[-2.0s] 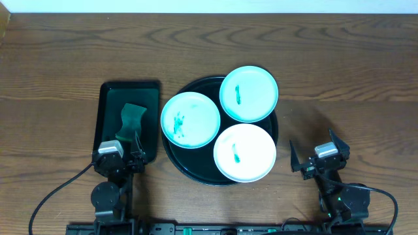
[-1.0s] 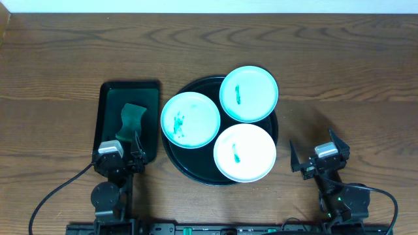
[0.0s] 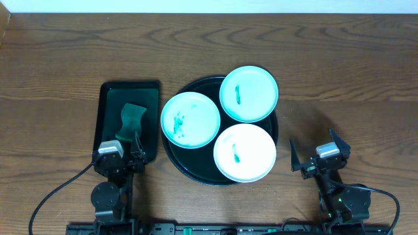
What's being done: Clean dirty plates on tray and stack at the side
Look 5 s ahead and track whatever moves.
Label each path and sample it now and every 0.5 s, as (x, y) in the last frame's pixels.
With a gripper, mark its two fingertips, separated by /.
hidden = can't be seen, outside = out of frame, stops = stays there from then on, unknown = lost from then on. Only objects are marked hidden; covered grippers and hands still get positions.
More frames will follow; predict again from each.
robot's left gripper: (109, 136)/(135, 132) (110, 137)/(135, 133) (105, 131)/(132, 127) (112, 86)/(138, 82) (122, 95)/(146, 90) (107, 105)/(132, 99) (106, 111)/(131, 104) (107, 111)/(131, 105) (107, 111)/(131, 105) (107, 112)/(131, 105) (122, 122)/(139, 119)
robot's right gripper: (291, 139)/(326, 128) (284, 142)/(318, 128) (274, 128)/(304, 108) (267, 91)/(293, 77) (243, 94)/(265, 86) (216, 104)/(230, 103) (215, 113)/(224, 112) (216, 108)/(228, 105) (215, 125)/(223, 124) (217, 120)/(217, 120) (217, 119)/(217, 119)

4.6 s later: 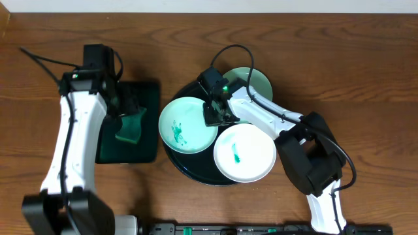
mint green plate: (188, 125) (188, 125) (189, 125) (191, 125) (192, 125) (193, 125) (193, 126) (193, 124) (193, 125) (196, 117) (196, 116)
green sponge: (131, 123) (131, 123) (133, 123) (147, 113) (161, 110) (176, 119) (190, 128) (184, 124) (181, 127) (183, 116) (189, 118)
robot's left gripper: (108, 113)/(132, 106) (123, 123)/(140, 121) (130, 127)/(135, 127) (131, 117)/(132, 117) (167, 115)/(168, 115) (180, 124)/(181, 124) (192, 131)/(193, 131) (182, 124)/(183, 123) (184, 126)/(186, 126) (180, 112)/(181, 111) (202, 123)/(203, 123)
robot's right gripper: (216, 120)/(216, 120) (217, 119)/(217, 119) (217, 119)/(217, 119) (220, 119)/(220, 119) (221, 120)/(221, 120) (222, 120)/(222, 120) (222, 119)/(222, 119) (222, 119)/(222, 119) (222, 119)/(222, 119) (225, 116)/(225, 116) (224, 116)/(224, 116)

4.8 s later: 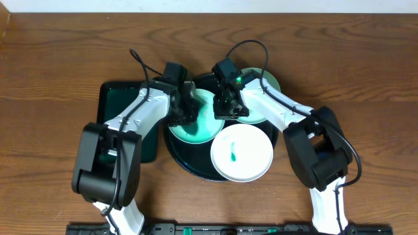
mint green plate: (196, 116) (196, 116) (196, 117) (195, 118) (195, 117) (198, 111) (202, 97) (203, 90) (200, 107) (197, 123) (197, 123)
green sponge: (189, 119) (190, 117) (188, 113) (185, 108) (157, 97) (121, 91) (121, 92) (121, 92) (121, 93) (121, 94) (125, 95)
robot's left gripper: (194, 120)/(195, 120) (189, 117)/(190, 117) (180, 125)/(181, 125) (186, 107)/(187, 107) (153, 81)/(155, 80) (118, 96)/(119, 95) (118, 96)/(119, 95) (118, 96)/(120, 95) (118, 97)/(120, 96) (118, 97)/(120, 96) (121, 100)/(122, 99)
robot's right gripper: (224, 116)/(224, 116) (224, 115)/(224, 115) (223, 116)/(223, 116) (224, 116)/(224, 116) (224, 116)/(224, 116) (225, 101)/(225, 101) (222, 91)/(222, 91) (221, 91)/(221, 91) (229, 105)/(229, 105) (217, 115)/(225, 112) (212, 100)/(221, 93)

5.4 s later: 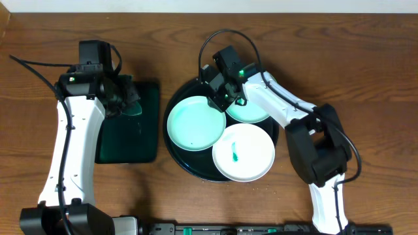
mint green plate: (197, 123) (195, 127) (200, 107) (197, 114) (197, 114) (198, 113) (199, 113) (197, 112) (193, 122) (200, 115) (204, 104)
green sponge: (129, 95) (129, 95) (133, 97) (167, 101) (174, 105) (181, 109) (188, 113) (182, 101) (143, 93) (133, 94) (129, 94)
robot's left gripper: (126, 98)/(128, 98) (126, 98)/(128, 98) (128, 99)/(129, 99) (164, 102)/(166, 102) (179, 110)/(181, 110) (184, 118)/(186, 117) (188, 111)/(189, 111) (179, 99)/(181, 98) (132, 94)/(134, 93) (131, 96)/(132, 96) (121, 97)/(122, 96)
robot's right gripper: (211, 104)/(217, 99) (213, 106)/(213, 106) (225, 91)/(225, 91) (224, 107)/(224, 107) (224, 107)/(224, 107) (224, 107)/(224, 107) (225, 107)/(225, 107) (225, 107)/(225, 107) (220, 117)/(220, 117) (224, 101)/(224, 101) (219, 83)/(219, 83)

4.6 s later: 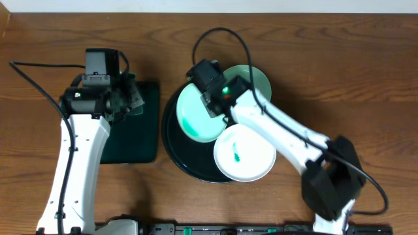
mint green plate: (202, 112) (205, 101) (221, 91) (296, 81) (320, 92) (318, 110) stops
white plate: (245, 152) (245, 152) (245, 152) (245, 152) (245, 152) (245, 152) (245, 152) (245, 152) (241, 154) (231, 151) (215, 145)
green sponge: (132, 94) (129, 94) (126, 93) (126, 93) (126, 93) (126, 93) (139, 91) (142, 92) (142, 92) (149, 97) (159, 106)
robot's left gripper: (127, 97)/(129, 96) (121, 97)/(122, 96) (121, 97)/(122, 96) (121, 96)/(122, 95) (121, 96)/(122, 95) (121, 96)/(123, 95) (135, 93)/(137, 93) (139, 94)/(141, 94) (139, 95)/(141, 94) stops
robot's right gripper: (224, 93)/(224, 93) (220, 82)/(220, 82) (228, 85)/(228, 85) (326, 67)/(326, 67) (355, 110)/(355, 110) (344, 116)/(351, 121) (315, 109)/(330, 115) (277, 139)/(290, 138) (269, 149)/(277, 148) (251, 139)/(251, 139) (229, 137)/(229, 137)

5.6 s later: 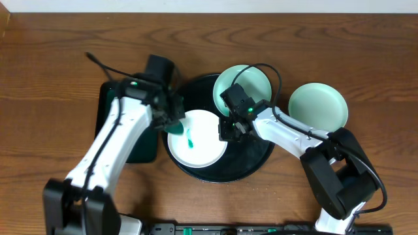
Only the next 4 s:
green sponge: (172, 116) (186, 140) (191, 142) (190, 140) (191, 139) (193, 140) (187, 131) (172, 111) (145, 106)
robot's left gripper: (173, 118)/(175, 118) (187, 140)/(189, 139) (196, 142)/(197, 142) (184, 136)/(185, 136) (192, 134)/(193, 134) (184, 140)/(185, 140) (192, 127)/(193, 127) (171, 107)/(172, 107) (129, 107)/(131, 106)
robot's right gripper: (225, 135)/(225, 135) (225, 135)/(225, 135) (225, 135)/(225, 135) (225, 135)/(225, 135) (225, 135)/(225, 135) (224, 135)/(224, 135) (224, 135)/(224, 135) (224, 135)/(224, 135) (225, 125)/(225, 125)

